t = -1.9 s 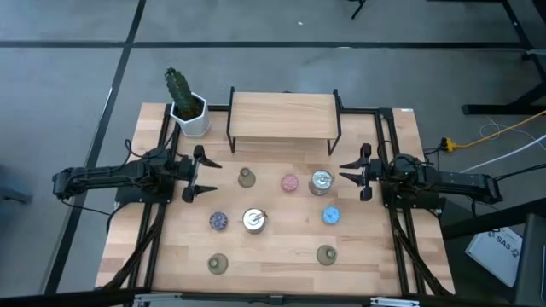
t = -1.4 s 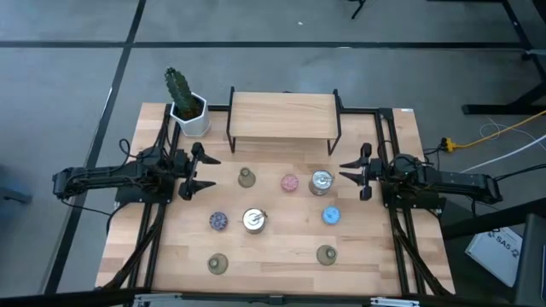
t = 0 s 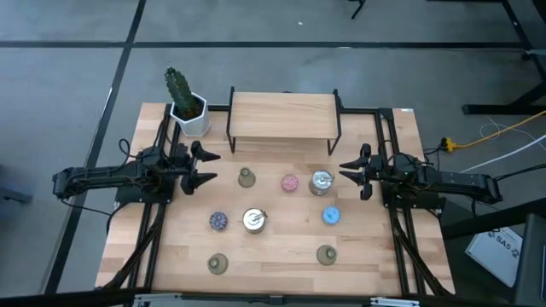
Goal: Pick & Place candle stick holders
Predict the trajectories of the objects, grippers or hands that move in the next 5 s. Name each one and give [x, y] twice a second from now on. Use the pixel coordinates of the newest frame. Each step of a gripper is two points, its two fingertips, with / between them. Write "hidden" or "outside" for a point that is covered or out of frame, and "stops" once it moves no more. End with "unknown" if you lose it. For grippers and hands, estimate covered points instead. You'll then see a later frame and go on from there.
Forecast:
robot's left gripper: [221, 157]/[219, 175] [218, 146]/[221, 162] [220, 149]/[221, 163] [219, 149]/[219, 163] [219, 147]/[219, 162] [220, 145]/[220, 159] [217, 138]/[217, 149] [217, 132]/[216, 144] [221, 143]/[219, 155] [217, 147]/[216, 158] [216, 146]/[215, 155]
robot's right gripper: [339, 171]/[340, 166] [339, 171]/[340, 166] [339, 171]/[340, 166] [340, 169]/[340, 163] [342, 167]/[342, 160] [348, 161]/[348, 153] [351, 155]/[351, 146] [352, 157]/[352, 144] [353, 158]/[352, 145] [341, 155]/[341, 142] [339, 156]/[339, 143]

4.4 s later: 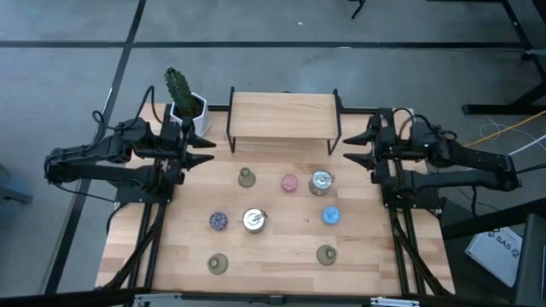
robot's right gripper: [343, 154]/[343, 142] [339, 156]/[339, 143] [339, 158]/[339, 146] [340, 161]/[340, 149] [341, 168]/[341, 150] [335, 175]/[336, 156] [328, 181]/[329, 161] [328, 182]/[329, 163] [330, 182]/[329, 161] [328, 183]/[326, 163] [327, 186]/[324, 166]

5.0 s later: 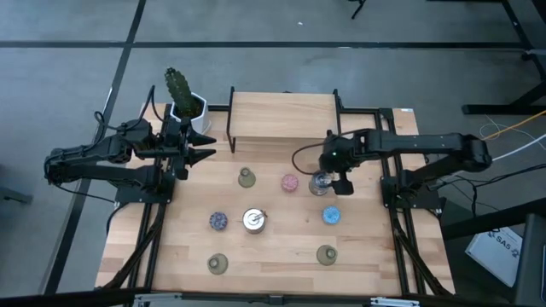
robot's right gripper: [327, 186]/[324, 166] [324, 188]/[321, 168] [324, 188]/[321, 168] [324, 188]/[321, 168] [321, 187]/[318, 168] [311, 185]/[308, 164] [303, 181]/[304, 161] [306, 181]/[307, 160] [320, 189]/[319, 168] [321, 192]/[319, 171] [325, 193]/[320, 173]

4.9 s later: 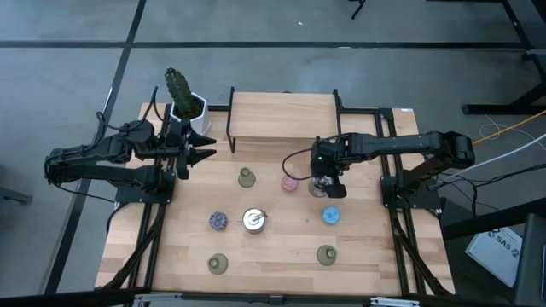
clear glass jar candle holder: [321, 184] [321, 184] [321, 184] [321, 184] [320, 183] [320, 182] [317, 180] [311, 170] [312, 150] [321, 125] [324, 109]
robot's right gripper: [323, 192]/[319, 172] [326, 194]/[320, 174] [325, 193]/[320, 173] [325, 192]/[320, 173] [325, 191]/[320, 173] [324, 190]/[321, 172] [322, 188]/[319, 170] [316, 178]/[315, 159] [316, 158]/[318, 139] [323, 131]/[329, 114] [328, 119]/[335, 103]

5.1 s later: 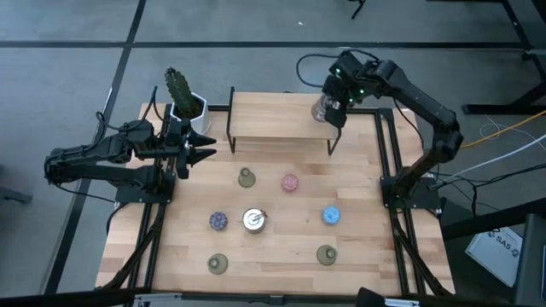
clear glass jar candle holder: [324, 107] [324, 101] [323, 95] [323, 93] [324, 92] [324, 93] stops
robot's right gripper: [326, 116]/[334, 99] [320, 104]/[328, 88] [321, 100]/[331, 87] [322, 99]/[332, 86] [323, 98]/[333, 86] [322, 99]/[333, 87] stops

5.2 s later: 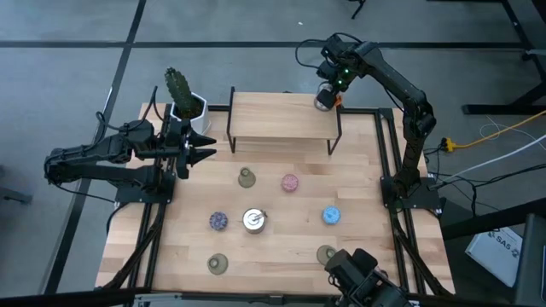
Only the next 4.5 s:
robot's right gripper: [324, 102]/[335, 88] [323, 102]/[335, 87] [323, 94]/[335, 78] [318, 99]/[329, 83] [309, 118]/[317, 100] [304, 135]/[310, 116] [307, 152]/[310, 130] [318, 174]/[318, 150] [327, 203]/[320, 175] [332, 218]/[325, 191]

